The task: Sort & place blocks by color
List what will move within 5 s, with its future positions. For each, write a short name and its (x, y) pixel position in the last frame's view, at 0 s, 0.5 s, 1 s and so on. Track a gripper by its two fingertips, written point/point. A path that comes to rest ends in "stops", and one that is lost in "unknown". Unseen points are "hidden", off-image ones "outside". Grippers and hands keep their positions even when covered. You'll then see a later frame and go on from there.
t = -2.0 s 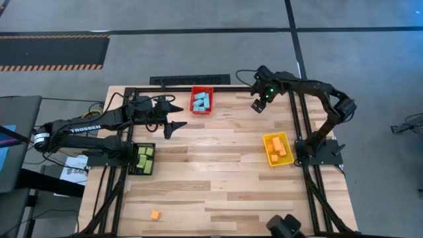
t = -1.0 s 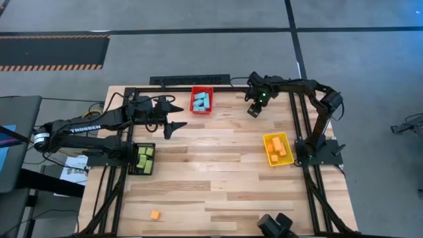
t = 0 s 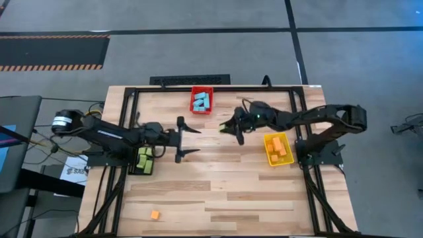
green block: (223, 127) (220, 131) (218, 134) (214, 138) (189, 142) (159, 145) hidden hidden (140, 160) stops
robot's left gripper: (201, 133)/(200, 149) (217, 141)/(215, 156) (219, 133)/(221, 146) (220, 136)/(220, 140) (193, 133)/(194, 138) (143, 154)/(145, 157) (139, 157)/(145, 166) (164, 163)/(164, 177) (175, 178)/(170, 194) (179, 189)/(173, 205) (182, 201)/(173, 217)
robot's right gripper: (221, 130)/(221, 126) (217, 148)/(216, 144) (215, 138)/(214, 134) (215, 138)/(214, 133) (215, 134)/(216, 125) (215, 134)/(216, 125) (217, 140)/(218, 130) (218, 152)/(218, 141) (223, 172)/(222, 160) (224, 175)/(223, 162) (225, 176)/(223, 163)

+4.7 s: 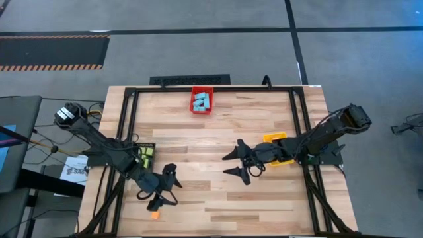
orange block: (155, 215) (155, 215) (155, 215) (155, 215) (155, 215) (155, 215) (155, 215) (156, 214) (176, 198) (200, 177) (217, 158)
robot's left gripper: (182, 188)/(175, 205) (181, 203)/(174, 219) (163, 208)/(160, 222) (161, 206)/(158, 221) (160, 204)/(158, 218) (162, 207)/(159, 222) (159, 207)/(156, 222) (158, 207)/(155, 219) (168, 202)/(167, 207) (209, 173)/(209, 178) (224, 150)/(225, 153)
robot's right gripper: (223, 173)/(223, 160) (227, 182)/(225, 168) (233, 194)/(230, 180) (237, 199)/(232, 185) (235, 197)/(232, 183) (234, 195)/(231, 181) (234, 194)/(231, 180) (234, 193)/(231, 179) (235, 193)/(233, 179) (249, 183)/(247, 168) (245, 164)/(245, 149)

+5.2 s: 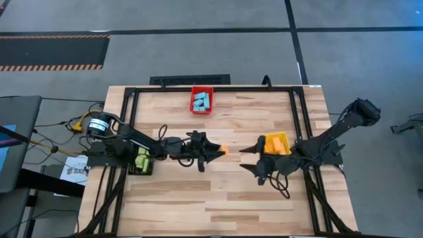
orange block: (223, 150) (223, 147) (223, 147) hidden hidden hidden hidden (275, 154) stops
robot's left gripper: (224, 148)/(225, 152) (224, 147)/(224, 150) (224, 146)/(224, 149) (225, 136)/(225, 145) (209, 124)/(215, 135) (209, 129)/(214, 141) (208, 131)/(212, 143) (203, 133)/(207, 147) (182, 122)/(185, 129) (174, 127)/(174, 127) (171, 129)/(171, 129)
robot's right gripper: (241, 165)/(240, 150) (225, 157)/(228, 143) (216, 152)/(218, 140) (227, 153)/(228, 147) (275, 150)/(277, 145) (280, 161)/(281, 155) (282, 158)/(284, 147) (259, 153)/(259, 143) (266, 135)/(266, 134) (269, 133)/(269, 133) (264, 133)/(264, 133)

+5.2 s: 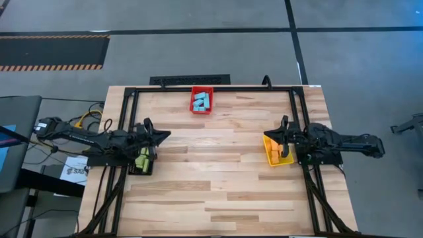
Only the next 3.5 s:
robot's left gripper: (171, 133)/(171, 133) (167, 135)/(167, 135) (163, 147)/(163, 147) (165, 152)/(165, 152) stops

